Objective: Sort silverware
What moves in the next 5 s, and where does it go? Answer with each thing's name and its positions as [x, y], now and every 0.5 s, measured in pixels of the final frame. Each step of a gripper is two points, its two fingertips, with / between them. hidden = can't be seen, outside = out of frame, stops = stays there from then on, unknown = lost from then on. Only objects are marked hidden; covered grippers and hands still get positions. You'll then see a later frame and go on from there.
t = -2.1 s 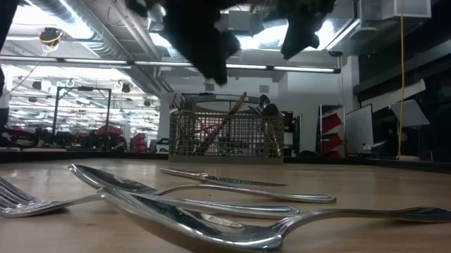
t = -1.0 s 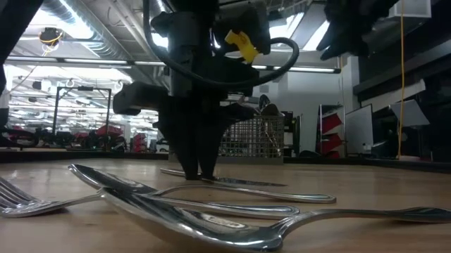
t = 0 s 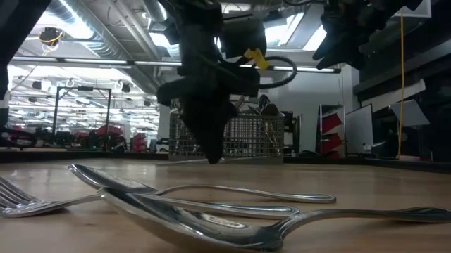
silver table knife: [223, 160] [227, 114] [231, 80] [229, 83] [231, 98] [228, 109] [226, 114] [223, 121] [219, 128] stops
robot's left gripper: [214, 160]/[213, 160] [237, 110]/[238, 110] [240, 74]/[240, 74] [230, 81]/[230, 80] [234, 96]/[235, 96] [229, 112]/[230, 111] [228, 117]/[229, 117] [217, 111]/[222, 111] [207, 80]/[212, 78] [177, 61]/[180, 53] [145, 52]/[145, 37]
robot's right gripper: [314, 60]/[317, 68] [314, 61]/[317, 69] [314, 60]/[317, 68] [314, 62]/[317, 69] [314, 63]/[317, 70] [314, 63]/[317, 70] [314, 63]/[317, 70] [314, 63]/[317, 70] [300, 43]/[302, 53] [263, 23]/[262, 38] [262, 55]/[255, 71]

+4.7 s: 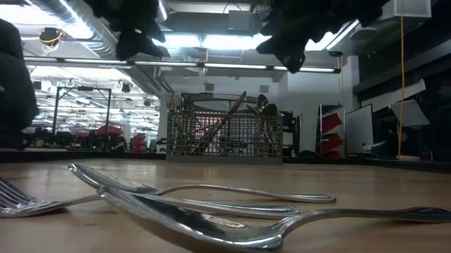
silver spoon: [197, 188] [197, 188] [197, 188] [198, 188] [198, 188] [193, 186] [191, 153] [227, 67] [259, 48] [268, 60] [271, 76]
robot's left gripper: [162, 56]/[165, 45] [134, 44]/[131, 25] [106, 27]/[97, 3] [94, 20]/outside [96, 19]/outside [99, 21]/outside [108, 24]/[101, 2] [118, 27]/[114, 8] [136, 31]/[138, 18] [153, 50]/[161, 47] [157, 71]/[164, 70]
robot's right gripper: [262, 33]/[258, 48] [247, 58]/[240, 73] [180, 134]/[181, 138] [210, 181]/[208, 178] [208, 190]/[206, 186] [198, 198]/[198, 193] [186, 166]/[187, 166] [213, 71]/[214, 72] [257, 40]/[259, 40] [250, 61]/[251, 61] [252, 77]/[253, 77]

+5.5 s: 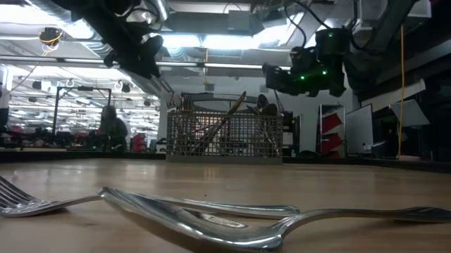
silver spoon: [275, 91] [268, 94] [265, 107] [265, 115] [267, 121] [268, 126] stops
robot's left gripper: [151, 77]/[159, 76] [153, 79]/[160, 77] [153, 79]/[160, 77] [153, 79]/[160, 77] [153, 79]/[160, 77] [166, 77]/[171, 71] [163, 50]/[161, 35] [45, 63]/[35, 31] outside outside outside/[4, 170]
robot's right gripper: [270, 86]/[271, 87] [263, 83]/[264, 83] [264, 101]/[264, 101] [262, 105]/[265, 106] [261, 97]/[266, 99] [250, 56]/[253, 60] [240, 24]/[240, 31] outside outside outside outside

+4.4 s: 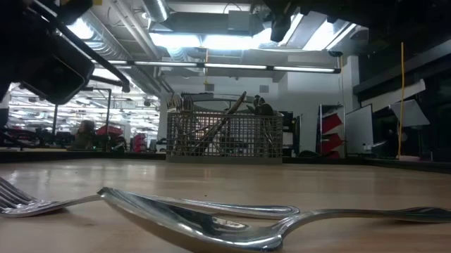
silver fork: [134, 200] [134, 201] [128, 203] [122, 204] [123, 205] [125, 205] [136, 205] [152, 192] [150, 98] [154, 33] [171, 30]
silver spoon: [278, 222] [278, 222] [278, 222] [278, 222] [278, 222] [278, 222] [281, 223] [286, 225] stops
robot's left gripper: outside outside/[9, 166] outside/[4, 170] outside outside outside outside outside [98, 86]/[98, 86] [134, 30]/[134, 30] [159, 18]/[159, 18]

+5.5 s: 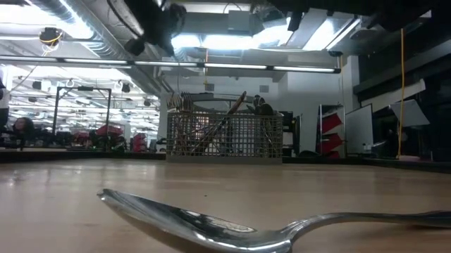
silver fork: [176, 72] [179, 106] [181, 122] stops
silver spoon: [287, 226] [287, 226] [287, 226] [287, 226] [287, 226] [287, 226] [287, 226] [287, 226] [287, 226] [279, 211] [254, 146]
robot's left gripper: [173, 53]/[173, 53] [177, 82]/[176, 82] [179, 83]/[175, 87] [178, 60]/[176, 65] [170, 41]/[175, 37] [164, 28]/[170, 16] [141, 41]/[149, 16] [102, 51]/[106, 19] [104, 52]/[107, 21] [106, 46]/[114, 12] [53, 29]/outside
robot's right gripper: outside outside outside outside outside outside outside/[296, 19] [357, 114]/[314, 128] [407, 248]/[347, 230] [355, 244]/[348, 242] [309, 165]/[306, 166]

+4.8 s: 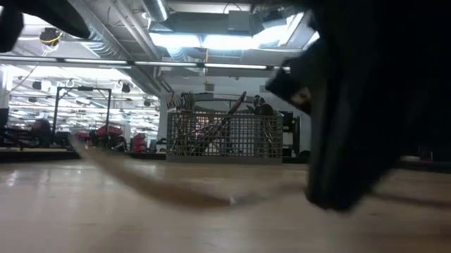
silver spoon: [268, 188] [233, 82] [223, 53] [220, 41] [220, 34] [221, 53] [240, 41] [251, 31] [251, 52] [253, 84] [263, 108]
robot's left gripper: [92, 33]/outside [36, 23]/outside [54, 28]/outside [57, 28]/outside [91, 17]/[91, 15] [104, 31]/[105, 30] [188, 41]/[188, 41] [236, 21]/[236, 21] [221, 26]/[221, 26] [241, 57]/[241, 57] [254, 83]/[254, 83]
robot's right gripper: [334, 212]/[328, 210] [266, 101]/[265, 102] [238, 61]/[238, 63] [221, 58]/[220, 60] [221, 55]/[220, 57] [254, 24]/[243, 62] outside outside outside [358, 5]/[354, 21] [357, 12]/[354, 28]

